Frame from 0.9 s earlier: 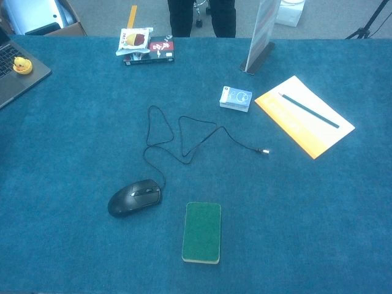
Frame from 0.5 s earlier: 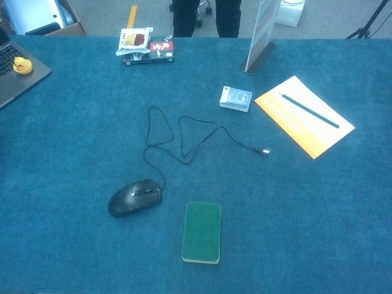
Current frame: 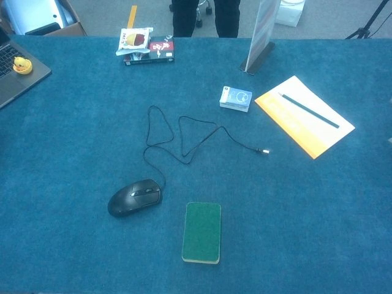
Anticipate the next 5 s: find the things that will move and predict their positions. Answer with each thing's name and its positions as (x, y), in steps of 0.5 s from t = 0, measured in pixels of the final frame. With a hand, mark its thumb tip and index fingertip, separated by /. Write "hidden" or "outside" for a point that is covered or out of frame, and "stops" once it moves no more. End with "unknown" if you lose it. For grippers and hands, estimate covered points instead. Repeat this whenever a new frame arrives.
USB plug of black mouse cable: (263, 151) (263, 151) (263, 151) (263, 151) (263, 151) (263, 151) (263, 151) (263, 151) (263, 151) (262, 150) (264, 139)
right robot hand: outside (325, 134)/(320, 98) (291, 142)/(284, 109) (282, 152)/(276, 121) (273, 160)/(271, 135) (271, 158)/(271, 136) (267, 155)/(268, 138) (263, 157)/(263, 144) (263, 157)/(264, 147) (264, 154)/(265, 148) (266, 142)/(267, 137)

